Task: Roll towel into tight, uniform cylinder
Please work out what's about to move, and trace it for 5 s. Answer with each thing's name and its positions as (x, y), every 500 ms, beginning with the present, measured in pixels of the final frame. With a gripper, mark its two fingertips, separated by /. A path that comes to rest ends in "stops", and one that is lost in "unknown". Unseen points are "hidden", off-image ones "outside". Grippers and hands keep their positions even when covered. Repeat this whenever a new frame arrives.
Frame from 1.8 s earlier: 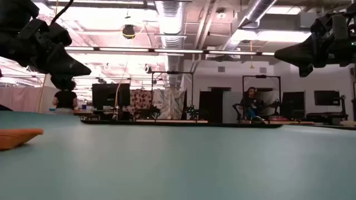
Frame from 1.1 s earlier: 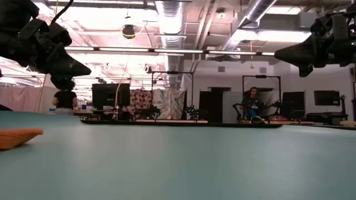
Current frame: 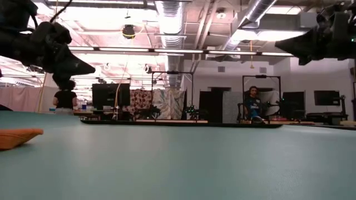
orange cloth towel: (14, 138) (14, 138) (14, 138) (14, 138) (14, 138) (14, 138) (15, 137) (16, 137) (16, 137) (33, 126) (80, 110)
robot's left gripper: (94, 69)/(94, 69) (97, 45)/(97, 45) (96, 32)/(96, 32) (97, 48)/(97, 48) (98, 55)/(98, 55) (97, 61)/(97, 61) (96, 66)/(96, 66) (96, 66)/(96, 66) (95, 67)/(95, 67) (95, 65)/(95, 65) (98, 49)/(98, 49)
robot's right gripper: (274, 44)/(273, 45) (279, 18)/(278, 21) (238, 27)/(237, 30) (134, 51)/(133, 53) (27, 85)/(35, 84) outside outside outside outside (2, 75)/(3, 75) (155, 52)/(155, 52)

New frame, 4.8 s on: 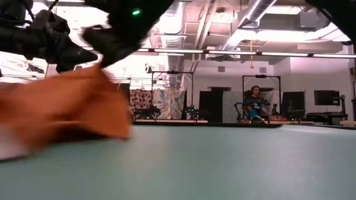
orange cloth towel: (60, 110) (111, 109) (152, 108) (154, 108) (157, 108) (161, 107) (168, 104) (175, 101) stops
robot's left gripper: (97, 56)/(97, 56) (94, 59)/(94, 59) (98, 81)/(93, 83) (127, 99)/(119, 104) (129, 124)/(126, 126) (126, 79)/(126, 80) (136, 85)/(131, 89) (154, 98)/(145, 106) (150, 119)/(144, 123) (142, 91)/(142, 91) (141, 75)/(141, 75)
robot's right gripper: (107, 64)/(108, 64) (165, 47)/(165, 47) (165, 54)/(165, 54) (167, 56)/(167, 56) (172, 58)/(172, 58) (182, 48)/(182, 48) (183, 34)/(183, 34) (183, 33)/(183, 33) (181, 31)/(181, 31) (183, 32)/(183, 32) (185, 30)/(185, 30)

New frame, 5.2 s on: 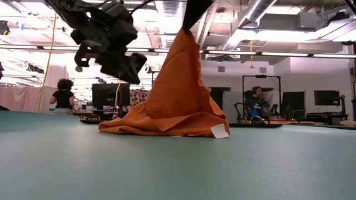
orange cloth towel: (174, 101) (174, 101) (174, 101) (168, 101) (163, 101) (159, 100) (156, 99) (153, 97) (140, 85) (117, 82) (109, 83)
robot's left gripper: (139, 84)/(136, 84) (139, 94)/(134, 96) (151, 122)/(151, 122) (84, 99)/(84, 99) (85, 76)/(83, 77) (85, 105)/(65, 115) (101, 127)/(90, 134) (96, 75)/(96, 75) (99, 24)/(99, 24) (123, 12)/(123, 12) (120, 22)/(120, 22)
robot's right gripper: (184, 30)/(184, 30) (184, 31)/(184, 31) (184, 30)/(184, 30) (185, 31)/(185, 31) (185, 31)/(185, 31) (184, 31)/(184, 31) (184, 28)/(184, 28) (202, 35)/(202, 35) (209, 35)/(209, 35) (215, 29)/(215, 29) (161, 39)/(162, 39)

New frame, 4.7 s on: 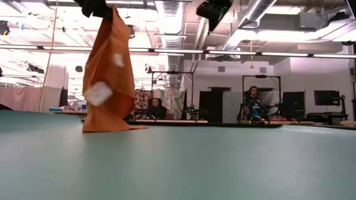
orange cloth towel: (109, 81) (110, 84) (110, 87) (112, 88) (115, 87) (118, 87) (123, 86) (141, 82) (176, 89) (198, 103) (220, 117)
robot's left gripper: (122, 19)/(122, 19) (119, 23)/(119, 23) (129, 32)/(129, 32) (132, 30)/(132, 30) (133, 28)/(133, 28) (136, 25)/(136, 25) (130, 35)/(130, 35) (121, 48)/(120, 48) (135, 44)/(132, 44) (141, 94)/(132, 94) (169, 77)/(162, 78)
robot's right gripper: (209, 31)/(209, 31) (148, 41)/(149, 41) (117, 53)/(132, 52) (125, 62)/(141, 59) (122, 60)/(139, 60) (136, 60)/(150, 59) (143, 43)/(143, 43) (183, 22)/(184, 22) (191, 8)/(191, 8) (236, 72)/(236, 72) (268, 88)/(267, 88)

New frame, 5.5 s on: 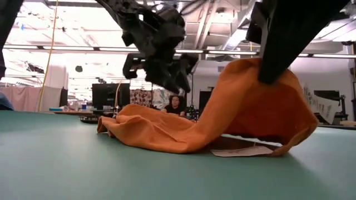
orange cloth towel: (218, 116) (220, 118) (220, 119) (178, 77) (153, 49) (159, 63) (165, 76) (166, 92) (163, 100) stops
robot's left gripper: (188, 93)/(179, 95) (182, 132)/(172, 134) (176, 123)/(176, 123) (142, 52)/(142, 52) (132, 33)/(132, 33) (136, 50)/(136, 50) (141, 59)/(141, 59) (137, 85)/(137, 85) (128, 86)/(122, 86) (145, 79)/(140, 78) (143, 90)/(140, 87)
robot's right gripper: (265, 83)/(265, 83) (267, 89)/(267, 89) (265, 92)/(264, 92) (237, 44)/(237, 44) (228, 23)/(228, 23) (219, 40)/(219, 40) (215, 43)/(215, 43) (219, 47)/(219, 47) stops

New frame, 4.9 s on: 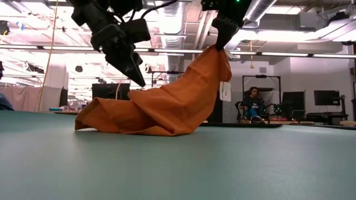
orange cloth towel: (164, 102) (166, 102) (168, 101) (162, 86) (162, 71) (182, 74) (187, 67) (176, 64) (176, 71) (183, 90) (183, 91)
robot's left gripper: (144, 85)/(141, 83) (143, 90)/(140, 85) (141, 103)/(140, 103) (135, 52)/(135, 52) (122, 20)/(122, 20) (130, 25)/(130, 25) (130, 13)/(130, 13) (117, 15)/(117, 15) (90, 38)/(90, 38) (44, 60)/(44, 60) (31, 59)/(31, 59)
robot's right gripper: (217, 48)/(217, 48) (217, 48)/(217, 48) (217, 48)/(217, 48) (218, 48)/(218, 48) (219, 23)/(219, 23) (223, 16)/(224, 16) (222, 5)/(223, 5) outside (236, 16)/(236, 16) (279, 59)/(279, 59) (285, 62)/(285, 62)

